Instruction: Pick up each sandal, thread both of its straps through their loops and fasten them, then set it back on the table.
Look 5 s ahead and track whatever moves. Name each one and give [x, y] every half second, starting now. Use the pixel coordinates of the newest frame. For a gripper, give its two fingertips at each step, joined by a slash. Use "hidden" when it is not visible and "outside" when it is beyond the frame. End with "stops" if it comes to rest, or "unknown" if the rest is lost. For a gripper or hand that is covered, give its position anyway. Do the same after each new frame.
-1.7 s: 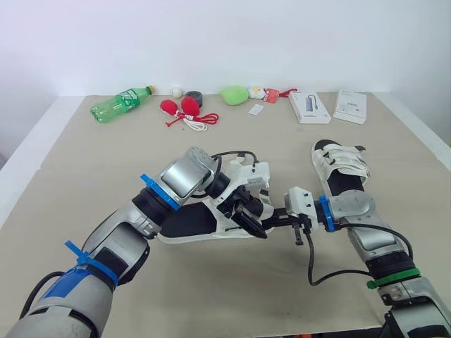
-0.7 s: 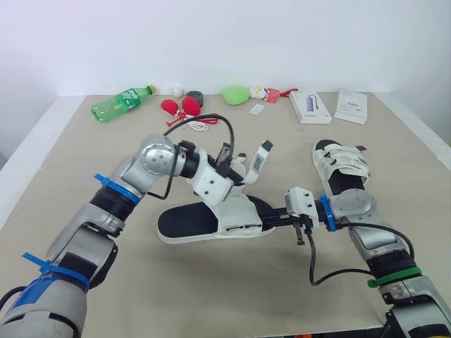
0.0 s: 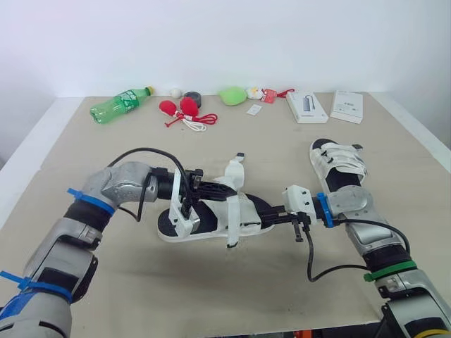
left gripper: [236, 193]/[235, 196] [233, 217]/[231, 211] [230, 241]/[227, 225] [228, 265]/[223, 239] [229, 260]/[227, 236] [237, 252]/[236, 245] [237, 238]/[236, 236] [236, 224]/[235, 222] [234, 209]/[233, 207] stops

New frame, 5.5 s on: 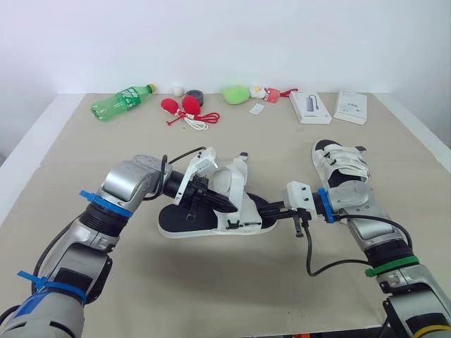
left gripper: [237, 211]/[237, 208] [236, 218]/[235, 216] [230, 232]/[230, 227] [242, 203]/[240, 201] [242, 206]/[241, 204] [234, 216]/[234, 208] [225, 218]/[226, 202] [211, 234]/[214, 210] [191, 284]/[196, 256] [215, 262]/[212, 235] [224, 260]/[220, 238]

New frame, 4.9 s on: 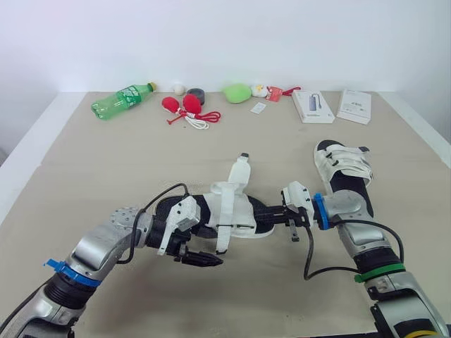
left gripper: [223, 262]/[219, 236] [226, 250]/[225, 248] [209, 279]/[209, 276] [208, 303]/[207, 300] [207, 305]/[206, 299] [199, 300]/[200, 279] [184, 267]/[190, 230] [202, 228]/[190, 240] [214, 226]/[197, 249] [222, 235]/[204, 254] [230, 250]/[216, 261]

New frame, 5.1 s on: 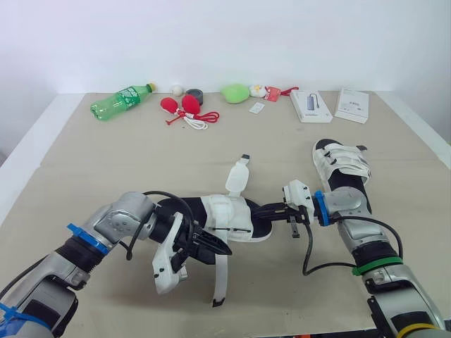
left gripper: [232, 254]/[218, 262] [231, 240]/[227, 244] [229, 222]/[226, 225] [228, 204]/[225, 205] [226, 196]/[224, 197] [224, 195]/[223, 196] [223, 195]/[222, 196] [221, 196]/[219, 197] [217, 194]/[214, 191] [215, 184]/[211, 179] [221, 184]/[219, 185]

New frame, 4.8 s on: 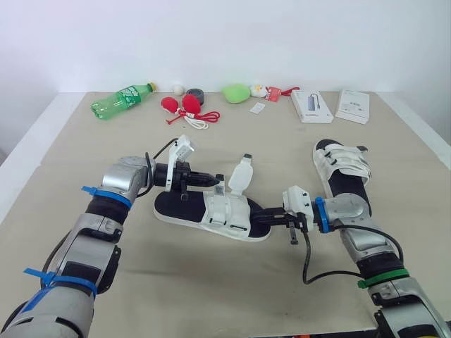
white sandal with black insole: [214, 213] [214, 214] [213, 220] stops
left gripper: [220, 181]/[218, 182] [222, 189]/[221, 190] [215, 194]/[214, 196] [217, 195]/[215, 197] [217, 196]/[216, 197] [215, 189]/[214, 190] [236, 177]/[232, 178] [257, 171]/[248, 172] [253, 162]/[249, 164] [249, 162]/[248, 160] [244, 174]/[246, 163]

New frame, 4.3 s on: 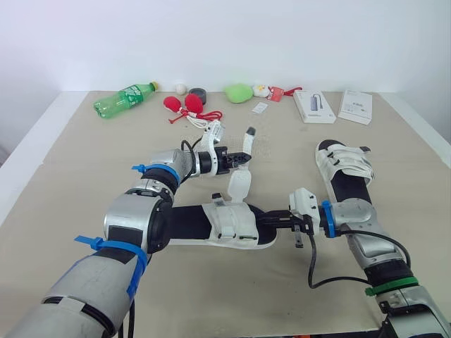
white sandal with black insole: [216, 224] [215, 223] [215, 222] [215, 220] [213, 221] [213, 220] [216, 215] stops
left gripper: [252, 157]/[249, 159] [246, 169]/[247, 162] [241, 182]/[245, 165] [236, 194]/[242, 168] [207, 257]/[213, 239] [230, 262]/[230, 242] [234, 260]/[233, 243] [234, 256]/[233, 251] [241, 213]/[240, 212] [249, 201]/[247, 201] [253, 204]/[251, 204]

